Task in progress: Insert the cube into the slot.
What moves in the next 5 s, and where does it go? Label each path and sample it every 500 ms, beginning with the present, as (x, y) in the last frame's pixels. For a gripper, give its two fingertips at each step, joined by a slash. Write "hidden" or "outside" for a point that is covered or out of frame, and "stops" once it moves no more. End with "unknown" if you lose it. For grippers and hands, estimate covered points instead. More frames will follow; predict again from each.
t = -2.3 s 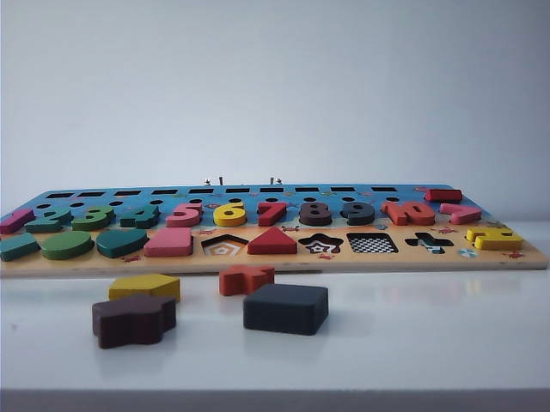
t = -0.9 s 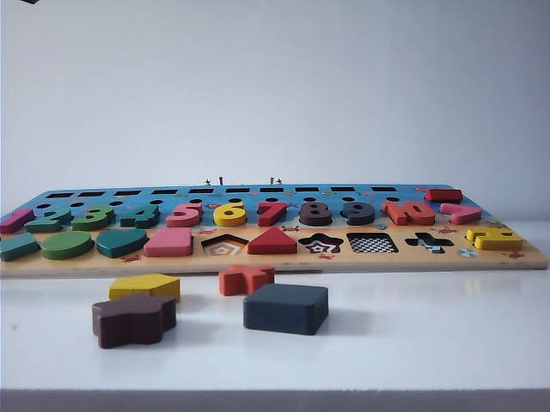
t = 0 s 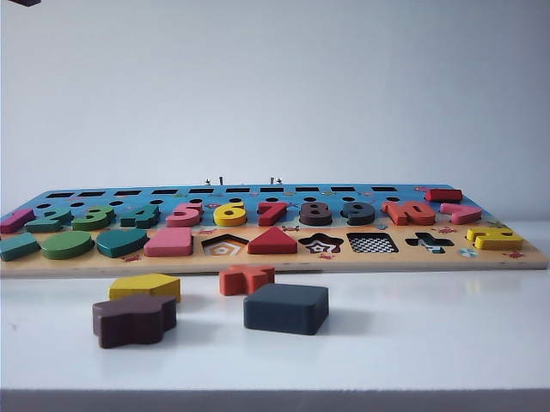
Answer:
dark blue square block: (286, 309) (286, 309) (286, 309) (286, 309) (286, 309) (286, 309) (287, 309) (291, 307) (294, 260) (358, 186) (386, 167)
robot's right gripper: outside (450, 11)/(465, 54) (357, 150)/(381, 175) (297, 229)/(340, 225) (248, 298)/(310, 277) (252, 328)/(301, 302) (265, 325)/(297, 304) (268, 322)/(294, 305) (280, 291)/(301, 276) (364, 177)/(367, 162) (392, 181)/(383, 163)

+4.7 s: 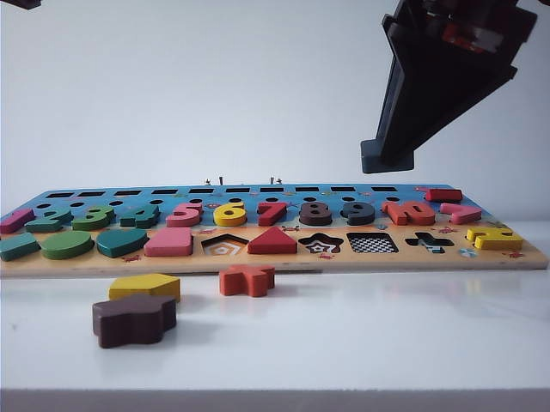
dark blue square block: (388, 155) (383, 176) (368, 206) (367, 221) (370, 229) (372, 229) (371, 230) (372, 234) (373, 237) stops
robot's right gripper: (382, 172)/(380, 156) (378, 193)/(370, 175) (364, 225)/(358, 207) (368, 241)/(360, 222) (369, 247)/(361, 228) (372, 247)/(364, 228) (370, 247)/(362, 228) (372, 254)/(364, 235) (371, 255)/(363, 235) (370, 256)/(362, 235) (364, 256)/(356, 227)

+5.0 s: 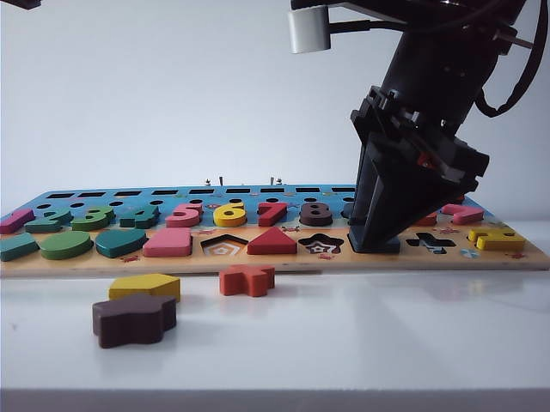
robot's left gripper: outside outside outside outside outside outside (53, 28)/(53, 28) outside outside outside outside
robot's right gripper: (364, 256)/(356, 227) (327, 160)/(346, 145) (326, 67)/(363, 74) (415, 62)/(456, 72) (512, 53)/outside outside outside outside outside outside outside

